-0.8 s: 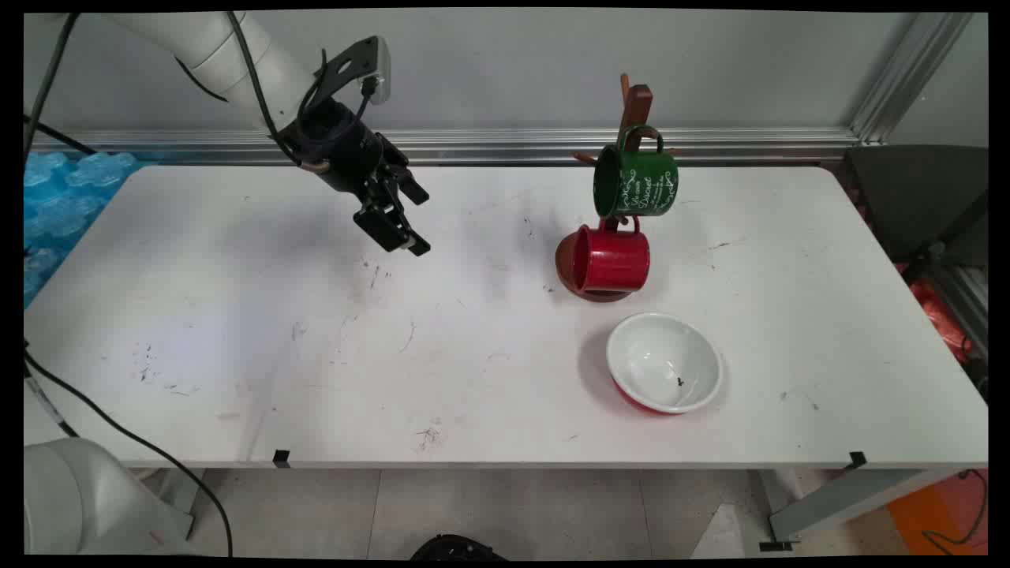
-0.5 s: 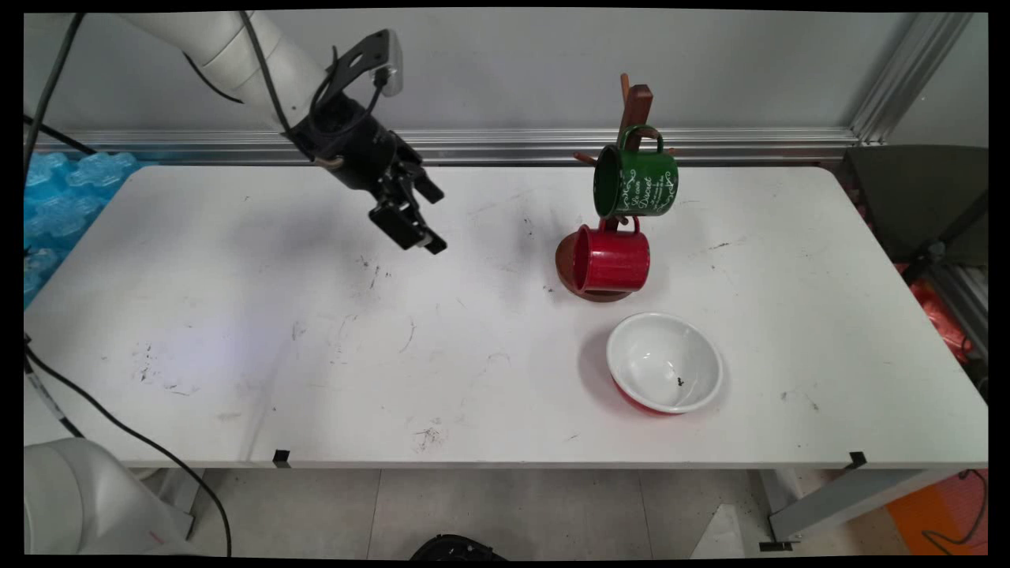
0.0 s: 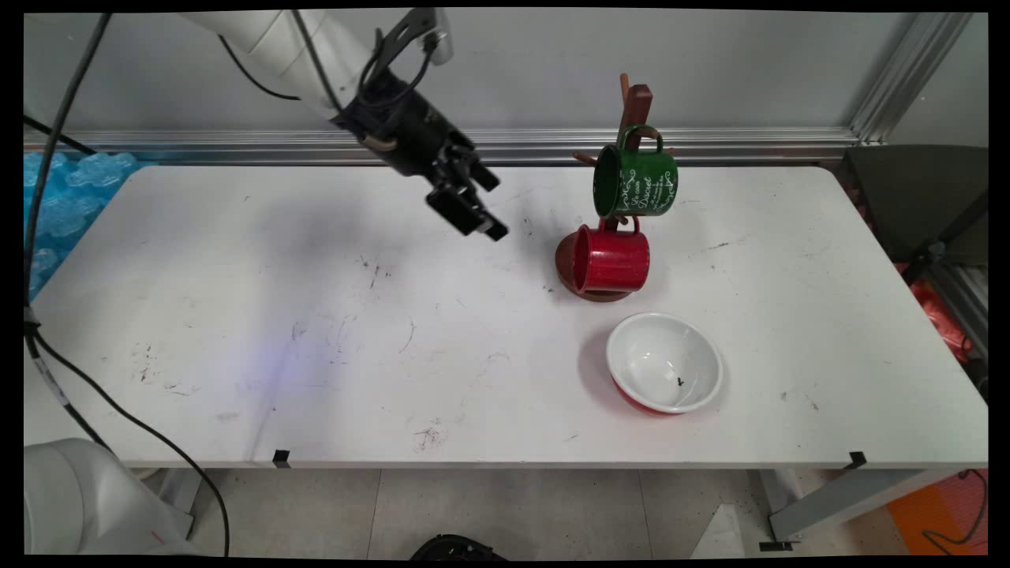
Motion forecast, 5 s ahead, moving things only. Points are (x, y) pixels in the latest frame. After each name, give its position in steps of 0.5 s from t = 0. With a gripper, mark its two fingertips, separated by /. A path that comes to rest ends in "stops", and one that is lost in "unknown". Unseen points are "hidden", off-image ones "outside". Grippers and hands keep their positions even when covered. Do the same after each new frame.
black robot gripper: (502, 234)/(494, 183) (538, 220)/(527, 174) (575, 207)/(560, 166) (610, 193)/(591, 157) (614, 186)/(595, 153) (615, 187)/(597, 154) (614, 192)/(596, 157) (613, 198)/(597, 161) (622, 201)/(606, 163) (632, 202)/(615, 164) (640, 201)/(623, 166)

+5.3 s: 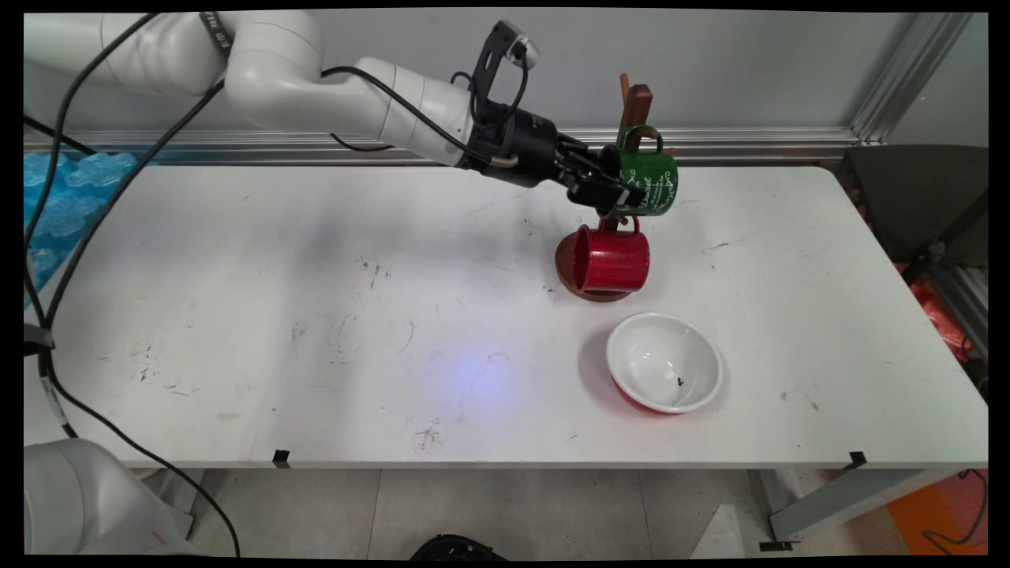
green mug: (636, 180) (640, 172) (648, 174) (653, 179) (629, 196) (573, 218) (512, 213) (461, 216) (426, 223) (420, 232) (423, 235)
black robot gripper: (644, 199)/(628, 170) (640, 193)/(635, 182) (649, 195)/(643, 184) (652, 201)/(648, 189) (624, 218)/(622, 205) (562, 241)/(564, 229) (496, 233)/(500, 223) (442, 234)/(448, 225) (406, 240)/(414, 232) (401, 248)/(408, 239) (406, 252)/(412, 243)

